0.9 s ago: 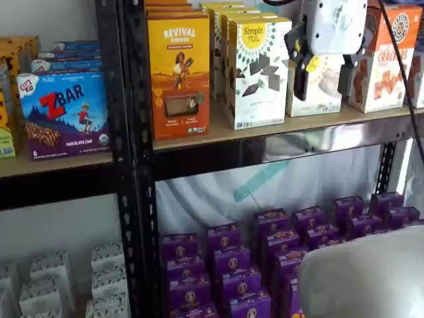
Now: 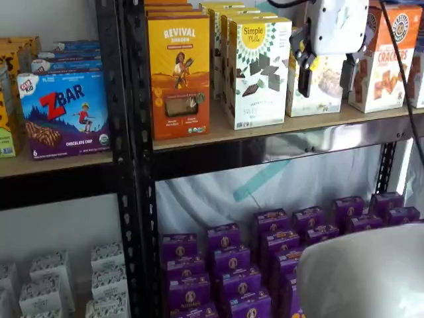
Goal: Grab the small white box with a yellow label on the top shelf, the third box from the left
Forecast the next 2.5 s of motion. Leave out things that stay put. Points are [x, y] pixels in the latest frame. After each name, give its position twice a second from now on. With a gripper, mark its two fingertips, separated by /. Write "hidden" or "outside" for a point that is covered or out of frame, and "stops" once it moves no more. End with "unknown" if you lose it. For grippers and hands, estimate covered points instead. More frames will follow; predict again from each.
white gripper with black fingers: [305, 96]/[346, 91] [309, 92]/[348, 88] [312, 91]/[351, 86] [317, 89]/[356, 84] [316, 83]/[354, 78] [315, 77]/[351, 71]

